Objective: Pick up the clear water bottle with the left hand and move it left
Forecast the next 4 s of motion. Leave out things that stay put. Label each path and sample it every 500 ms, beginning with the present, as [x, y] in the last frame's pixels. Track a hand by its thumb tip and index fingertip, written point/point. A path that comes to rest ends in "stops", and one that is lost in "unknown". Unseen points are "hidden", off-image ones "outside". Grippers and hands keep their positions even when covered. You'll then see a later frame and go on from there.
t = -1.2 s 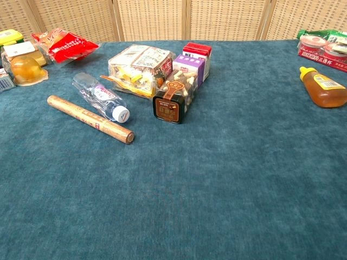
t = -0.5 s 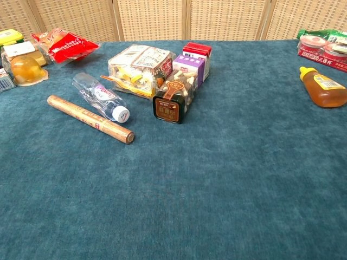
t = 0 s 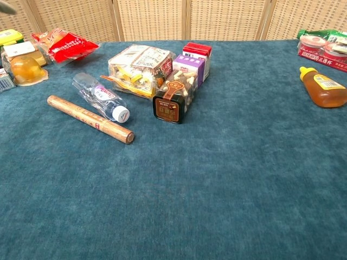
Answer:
clear water bottle with white cap: [100, 97] [100, 97] [100, 97] [100, 97] [105, 95] [101, 93] [78, 75] [46, 38] [40, 19]
wooden rolling pin: [91, 119] [91, 119] [91, 119] [91, 119] [97, 116] [97, 118] stops
left robot hand: [0, 70]/[15, 12] [20, 92]/[59, 39] [47, 99]/[84, 54] [62, 101]/[98, 59] [76, 99]/[106, 67] [74, 96]/[97, 70] [54, 75]/[71, 52] [28, 47]/[44, 23] outside

